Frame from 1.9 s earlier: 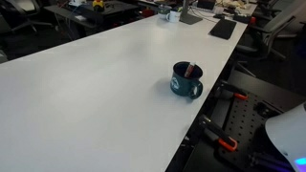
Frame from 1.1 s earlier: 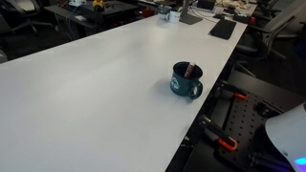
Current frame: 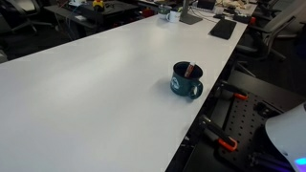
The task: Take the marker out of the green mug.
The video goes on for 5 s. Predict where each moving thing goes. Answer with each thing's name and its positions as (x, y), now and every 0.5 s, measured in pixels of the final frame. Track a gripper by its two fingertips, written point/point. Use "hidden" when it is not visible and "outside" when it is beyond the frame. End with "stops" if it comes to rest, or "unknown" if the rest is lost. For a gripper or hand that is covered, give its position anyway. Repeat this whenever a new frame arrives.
gripper: outside outside (150, 28)/(156, 36) (143, 43)/(152, 53) (147, 48)/(155, 61) (162, 39)/(169, 53) (165, 37)/(172, 51) (166, 38)/(173, 53) (166, 50)/(175, 65) (171, 61)/(180, 77) (166, 55)/(174, 71)

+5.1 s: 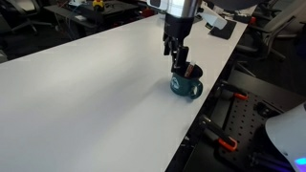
gripper: (166, 55)/(174, 70) (167, 60)/(171, 73) (170, 59)/(171, 71) (177, 55)/(178, 65) (190, 48)/(194, 53) (202, 48)/(208, 50) (209, 52)/(214, 55) (205, 50)/(210, 57) (192, 49)/(199, 58) (184, 52)/(192, 62) (183, 57)/(190, 65)

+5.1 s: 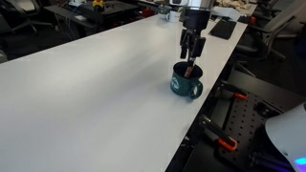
red and white marker: (187, 75) (187, 75) (187, 76) (188, 76) (188, 77) (190, 78) (190, 78) (191, 78) (192, 80) (192, 72) (191, 60)
gripper: (183, 58)/(189, 66) (184, 61)/(191, 68) (184, 63)/(192, 71) (186, 63)/(192, 69) (191, 61)/(197, 68) (194, 63)/(200, 70) (196, 66)/(201, 71) (198, 70)/(201, 73) (199, 72)/(201, 74) (199, 72)/(201, 74) (199, 69)/(201, 70)

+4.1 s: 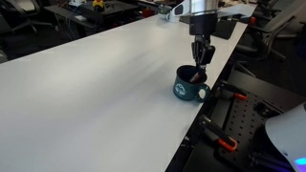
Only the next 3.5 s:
red and white marker: (192, 80) (191, 68) (191, 56) (190, 44) (196, 31) (191, 43) (184, 59) (178, 66)
gripper: (199, 72)/(201, 74) (199, 72)/(201, 74) (200, 64)/(201, 66) (200, 33)/(201, 34) (208, 19)/(208, 21) (199, 36)/(199, 38) (192, 52)/(192, 54) (188, 64)/(189, 66)

